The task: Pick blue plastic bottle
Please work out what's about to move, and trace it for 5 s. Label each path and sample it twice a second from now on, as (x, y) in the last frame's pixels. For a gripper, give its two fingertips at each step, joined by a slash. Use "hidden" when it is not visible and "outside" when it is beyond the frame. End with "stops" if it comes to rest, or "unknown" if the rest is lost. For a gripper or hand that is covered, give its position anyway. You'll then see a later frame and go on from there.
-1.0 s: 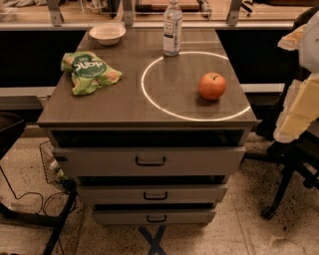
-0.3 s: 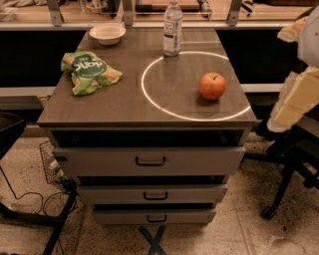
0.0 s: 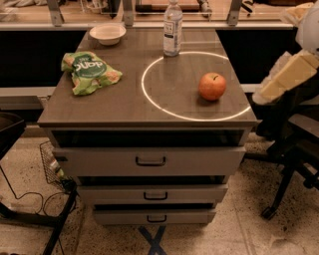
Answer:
robot gripper: (257, 99)/(282, 16) (236, 61)/(259, 4) (228, 44)/(250, 0) (220, 37)/(243, 0) (198, 29)/(224, 0) (184, 23)/(207, 0) (172, 23)/(196, 0) (162, 27)/(187, 0) (152, 30)/(177, 0) (150, 31)/(177, 4) (150, 29)/(176, 5)

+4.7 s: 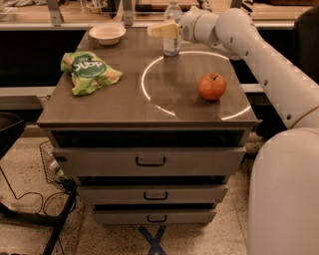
clear plastic water bottle: (172, 28) (172, 28) (172, 28) (172, 28) (172, 28) (170, 28) (169, 28) (168, 28) (164, 28) (160, 23) (161, 10)
robot gripper: (149, 31)/(175, 6) (150, 28)/(176, 5) (151, 28)/(176, 6) (153, 29)/(176, 7) (155, 25)/(174, 8) (157, 19)/(172, 7) (158, 17)/(170, 7) (156, 17)/(169, 8) (152, 16)/(164, 7) (148, 11)/(160, 5) (150, 0)/(162, 0)

